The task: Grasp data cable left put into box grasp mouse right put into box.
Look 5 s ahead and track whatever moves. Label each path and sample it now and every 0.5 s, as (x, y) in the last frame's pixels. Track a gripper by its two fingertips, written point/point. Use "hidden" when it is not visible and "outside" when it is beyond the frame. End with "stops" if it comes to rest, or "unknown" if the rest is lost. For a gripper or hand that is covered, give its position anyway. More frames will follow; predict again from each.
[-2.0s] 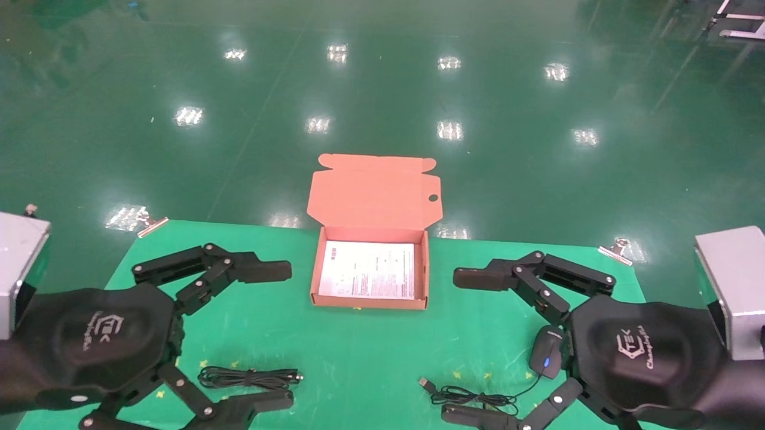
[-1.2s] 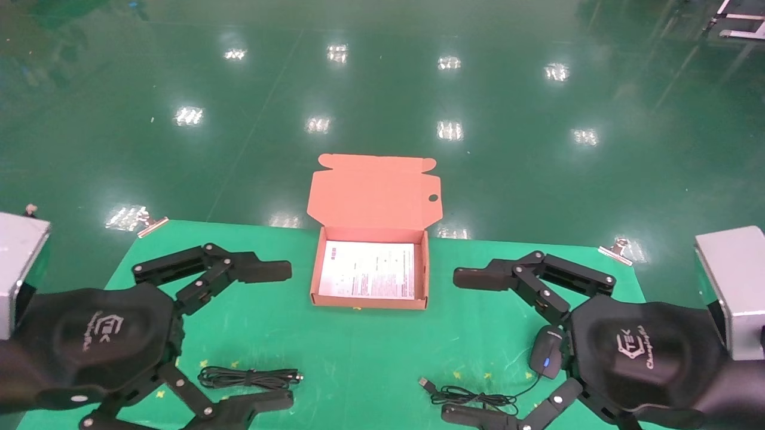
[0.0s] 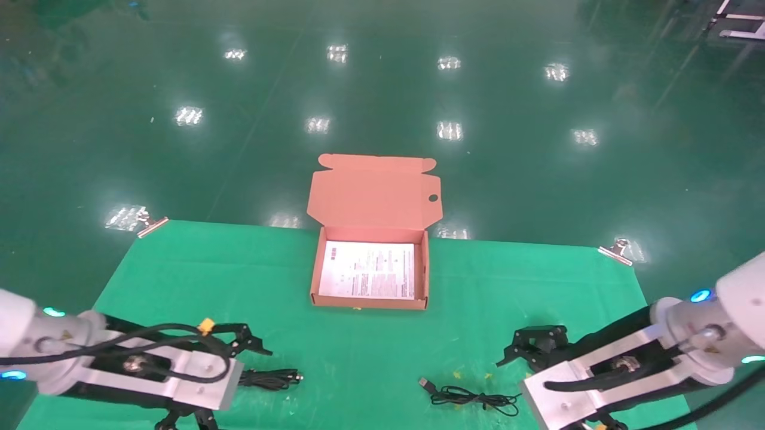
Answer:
bundled black data cable: (250, 377) (250, 377) (250, 377) (250, 377) (250, 377) (250, 377) (251, 378) (251, 377) (230, 345) (246, 239) (280, 168)
black wired mouse: (546, 352) (546, 352) (546, 352) (546, 352) (546, 352) (546, 352) (546, 352) (546, 352) (536, 340) (474, 233) (406, 153)
robot's left gripper: outside/(268, 370) outside/(249, 375) (232, 421)/(244, 369) (239, 418)/(244, 369) (237, 416)/(241, 368) (236, 414)/(241, 368) (239, 408)/(242, 373) (241, 399)/(243, 383) (227, 362)/(228, 355) (235, 266)/(235, 260) (268, 187)/(267, 180)
robot's right gripper: outside/(503, 384) outside/(510, 390) outside/(500, 376) outside/(490, 382) outside/(489, 385) outside/(492, 385) (504, 427)/(492, 392) (498, 417)/(493, 402) (501, 363)/(500, 359) (493, 216)/(493, 212) (413, 105)/(413, 101)

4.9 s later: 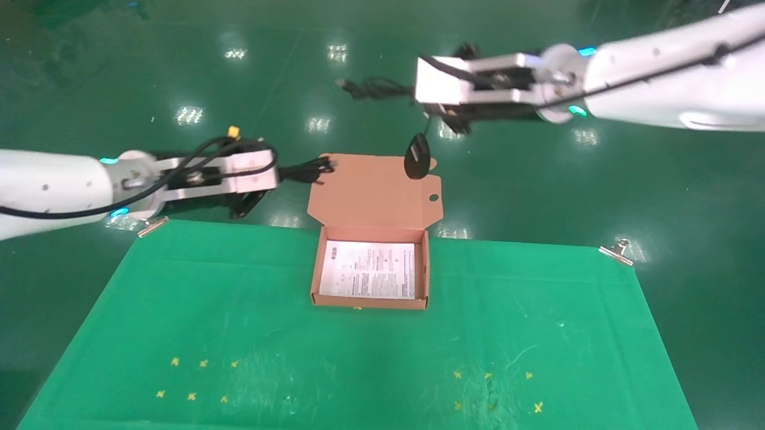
bundled black data cable: (280, 174) (282, 149) (237, 171) (229, 173) (222, 176) (215, 178) (215, 178) (215, 178) (242, 199) (291, 218) (357, 247)
black wired mouse: (417, 156) (374, 143) (394, 188) (387, 216) (380, 244) (373, 272) (365, 272) (357, 271) (362, 273) stops
robot's left gripper: (263, 203)/(262, 196) (267, 167)/(266, 160) (219, 183)/(218, 177) (196, 191)/(195, 185) (196, 191)/(195, 185) (196, 191)/(195, 185) (196, 191)/(195, 185) (196, 191)/(195, 185) (211, 200)/(210, 194) (281, 230)/(280, 224) (347, 253)/(347, 248)
robot's right gripper: (432, 126)/(432, 122) (380, 80)/(380, 76) (369, 118)/(369, 114) (359, 171)/(359, 167) (349, 207)/(350, 203) (381, 242)/(382, 239) (381, 270)/(382, 267) (379, 276)/(380, 273) (385, 271)/(387, 266) (428, 245)/(436, 226) (492, 255)/(508, 217)

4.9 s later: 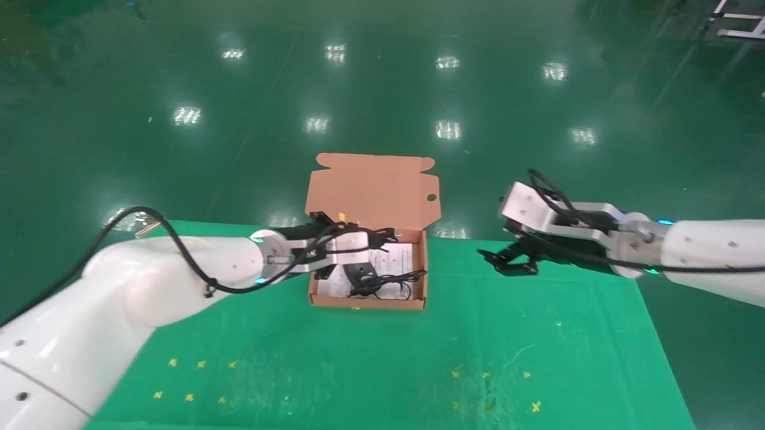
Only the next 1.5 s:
bundled black data cable: (354, 244) (372, 259) (378, 272) (378, 272)
robot's left gripper: (338, 248)/(338, 243) (358, 263)/(358, 258) (356, 264)/(356, 254) (347, 212)/(344, 187)
robot's right gripper: (481, 251)/(496, 215) (514, 267)/(532, 221) (513, 267)/(531, 220) (522, 216)/(541, 166)

